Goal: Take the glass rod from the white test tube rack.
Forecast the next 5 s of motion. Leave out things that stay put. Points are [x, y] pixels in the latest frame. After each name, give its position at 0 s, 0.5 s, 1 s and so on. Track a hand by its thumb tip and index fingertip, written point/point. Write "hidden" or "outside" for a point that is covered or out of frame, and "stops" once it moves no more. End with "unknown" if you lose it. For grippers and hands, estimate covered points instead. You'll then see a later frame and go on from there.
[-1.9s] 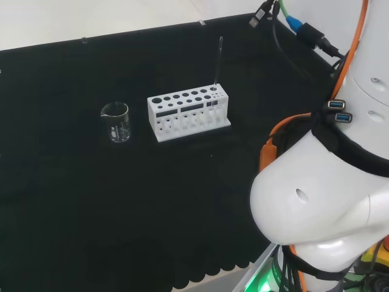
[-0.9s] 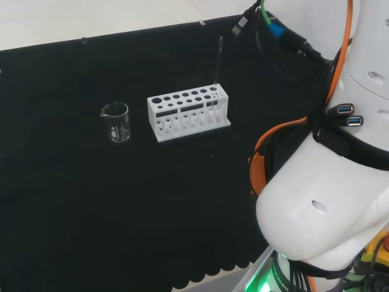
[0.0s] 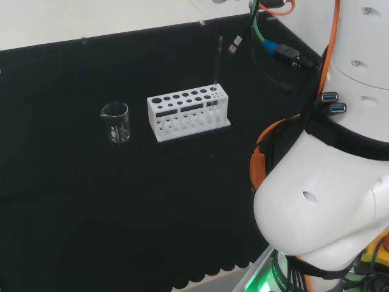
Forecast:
five-fingered robot hand: outside [222, 7]/[215, 11] [221, 15]/[213, 19] [220, 24]/[211, 28] [218, 32]/[209, 36] [217, 39]/[209, 43] [218, 42]/[210, 47] [220, 44]/[212, 49] [223, 45]/[216, 49] [224, 45]/[218, 49] [223, 42]/[217, 45]

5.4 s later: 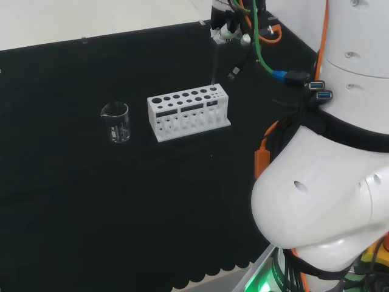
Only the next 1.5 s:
clear glass rod: [215, 66] [215, 54] [214, 43] [213, 37]
five-fingered robot hand: [222, 36]/[216, 39] [222, 25]/[216, 27] [222, 14]/[216, 16] [222, 7]/[216, 9]

